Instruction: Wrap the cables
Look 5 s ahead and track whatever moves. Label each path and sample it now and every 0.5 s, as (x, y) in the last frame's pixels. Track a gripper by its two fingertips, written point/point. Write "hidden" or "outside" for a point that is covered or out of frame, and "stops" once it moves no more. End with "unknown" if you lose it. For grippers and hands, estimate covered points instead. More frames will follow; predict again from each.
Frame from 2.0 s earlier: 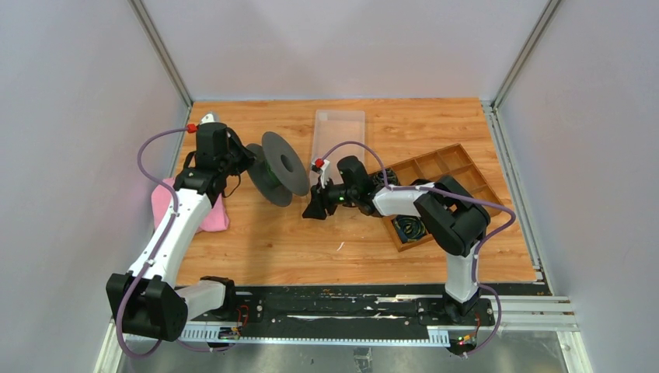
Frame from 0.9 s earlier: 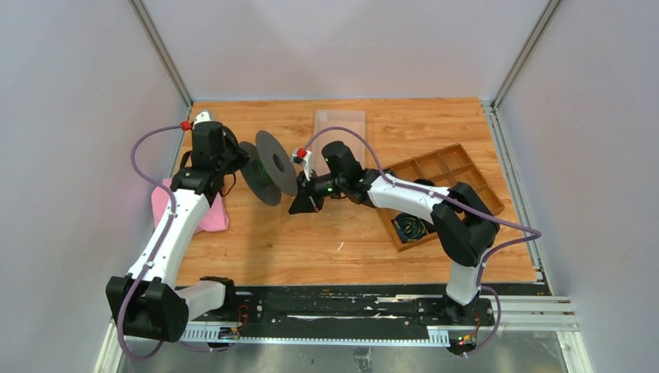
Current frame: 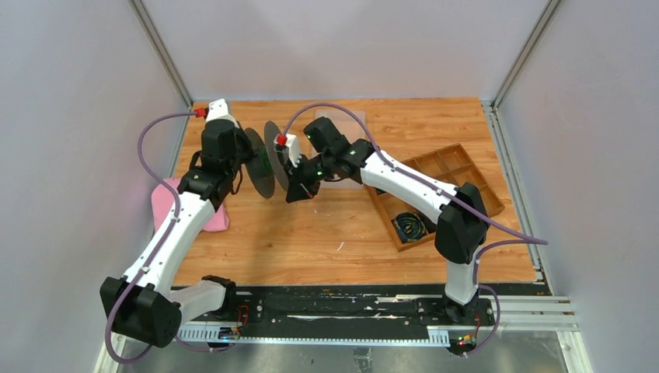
dark grey cable spool: (268, 161) (282, 162) (282, 166) (282, 170) (282, 170) (282, 170) (287, 171) (287, 173) (289, 176) (294, 179) (297, 183)
robot's left gripper: (247, 141)/(248, 141) (268, 138)/(269, 139) (274, 143)/(275, 143) (275, 146)/(275, 146) (275, 146)/(276, 147) (275, 147)/(276, 147) (282, 148)/(283, 148) (287, 150)/(287, 150) (289, 153)/(289, 154) (297, 157)/(298, 158) (301, 163)/(302, 163)
robot's right gripper: (287, 201)/(287, 201) (286, 195)/(286, 195) (287, 196)/(287, 196) (288, 192)/(289, 192) (290, 190)/(291, 189) (293, 189)/(293, 189) (289, 176)/(289, 176) (289, 175)/(289, 175) (288, 172)/(288, 172) (296, 169)/(296, 169) (306, 171)/(306, 171)

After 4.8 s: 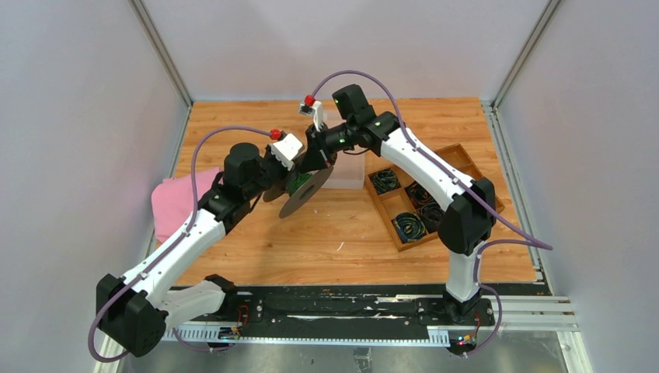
dark grey cable spool: (295, 181) (300, 185) (303, 187) (305, 191) (305, 193) (302, 190) (297, 186) (281, 186) (273, 183) stops
robot's left gripper: (300, 161)/(300, 162) (303, 164)/(303, 165) (304, 165)/(304, 166) (305, 168)/(305, 168) (305, 170)/(306, 170) (304, 170)/(304, 170) (292, 160)/(292, 160) (269, 165)/(270, 165) (252, 166)/(253, 165) (251, 168)/(252, 168) (251, 173)/(252, 172)
robot's right gripper: (301, 170)/(301, 170) (309, 171)/(309, 171) (314, 171)/(314, 171) (318, 173)/(318, 173) (319, 178)/(319, 178) (319, 180)/(319, 180) (333, 151)/(336, 146) (330, 177)/(338, 170) (305, 221)/(310, 214) (299, 229)/(304, 221) (305, 235)/(308, 229)

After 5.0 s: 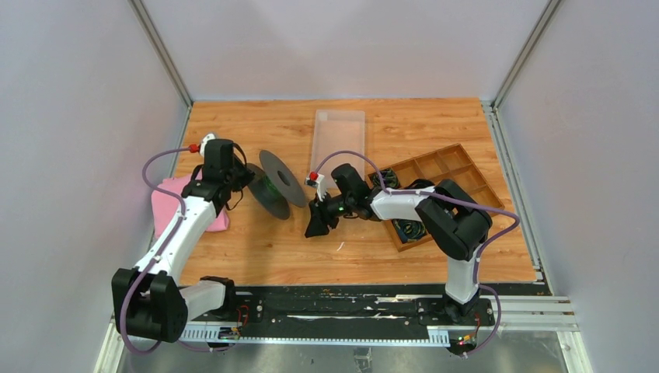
dark grey cable spool: (276, 184) (276, 183) (275, 179) (272, 174) (277, 164) (278, 163) (271, 161) (267, 161) (271, 163) (276, 165) (278, 168)
robot's left gripper: (251, 173)/(251, 172) (249, 172)/(249, 171) (254, 168)/(255, 167) (249, 160)/(249, 159) (254, 150)/(254, 149) (256, 149)/(257, 148) (249, 147)/(250, 147) (245, 143)/(246, 143) (256, 146)/(257, 146) (264, 148)/(265, 148) (275, 148)/(276, 148)
robot's right gripper: (305, 235)/(309, 229) (311, 237)/(311, 237) (303, 235)/(303, 235) (299, 235)/(299, 235) (305, 223)/(305, 223) (309, 220)/(309, 220) (304, 214)/(304, 214) (287, 205)/(287, 205) (273, 184)/(273, 184) (276, 179)/(276, 179) (280, 185)/(280, 185)

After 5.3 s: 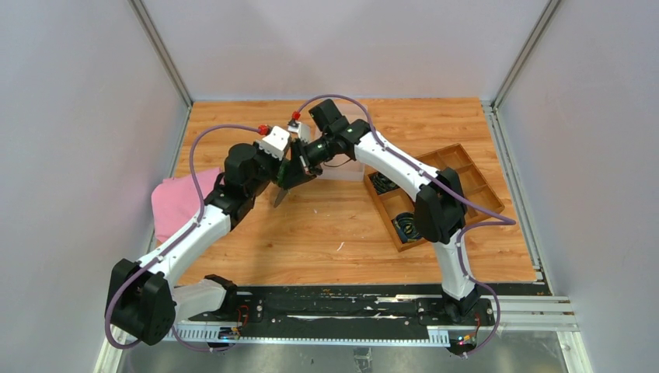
dark grey cable spool: (280, 170) (285, 175) (290, 182) (294, 189) (297, 193) (299, 191) (301, 191) (305, 193) (309, 195) (312, 201) (319, 209)
robot's left gripper: (282, 151)/(282, 152) (294, 158)/(294, 159) (299, 166)/(299, 167) (302, 176)/(302, 177) (304, 177)/(305, 178) (304, 172)/(304, 173) (305, 171)/(305, 171) (307, 171)/(307, 171) (307, 170)/(307, 171) (308, 174)/(309, 174) (315, 183)/(316, 184)
robot's right gripper: (284, 188)/(284, 188) (286, 186)/(286, 186) (293, 187)/(293, 187) (299, 192)/(299, 192) (304, 194)/(304, 194) (305, 189)/(305, 189) (308, 187)/(308, 187) (310, 185)/(310, 185) (310, 182)/(310, 182) (313, 185)/(313, 185) (319, 193)/(319, 193)

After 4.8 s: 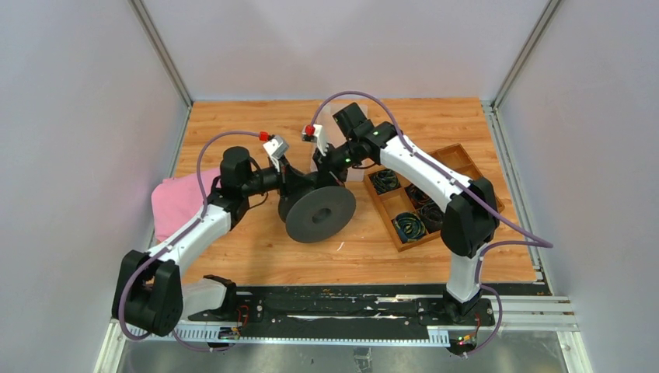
dark grey cable spool: (317, 207) (323, 213) (329, 216) (332, 215) (335, 214) (336, 214) (336, 214) (336, 212) (336, 208) (333, 205) (327, 202)
robot's left gripper: (313, 180)/(313, 181) (319, 186)/(319, 186) (325, 188)/(325, 188) (329, 186)/(330, 187) (332, 187)/(332, 187) (334, 187)/(334, 187) (336, 185)/(336, 185) (333, 189)/(333, 188) (330, 188)/(331, 188) (326, 188)/(327, 188) (318, 182)/(318, 182)
robot's right gripper: (316, 190)/(316, 190) (324, 196)/(324, 196) (331, 198)/(331, 198) (336, 197)/(336, 196) (339, 196)/(339, 196) (340, 196)/(341, 195) (341, 194)/(343, 192) (346, 179)/(350, 177) (356, 166)/(360, 164) (367, 179)/(371, 176) (366, 208)/(370, 204)

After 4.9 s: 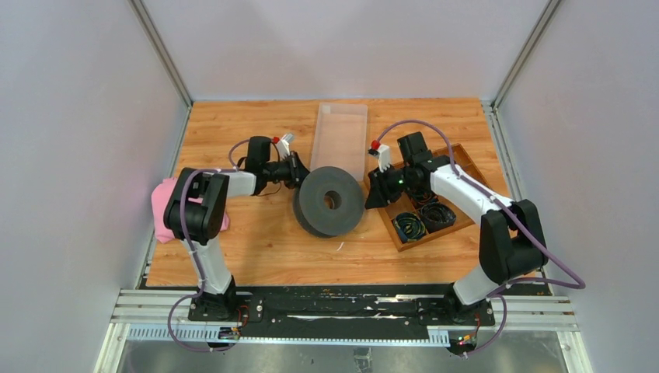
dark grey cable spool: (328, 202) (319, 201) (313, 197) (314, 191) (316, 177) (311, 172) (305, 169) (298, 167) (292, 164) stops
robot's left gripper: (320, 182)/(320, 182) (305, 184)/(305, 184) (298, 182)/(298, 182) (300, 181)/(300, 180) (307, 154)/(307, 154) (301, 149)/(301, 149) (296, 148)/(296, 148) (287, 142)/(287, 142) (279, 137)/(280, 137) stops
robot's right gripper: (366, 206)/(371, 202) (359, 208)/(364, 203) (359, 208)/(364, 204) (348, 184)/(353, 179) (352, 163)/(357, 157) (369, 147)/(375, 140) (363, 153)/(368, 147) (355, 158)/(360, 153) (343, 190)/(348, 185) (350, 198)/(355, 191) (355, 207)/(357, 202)

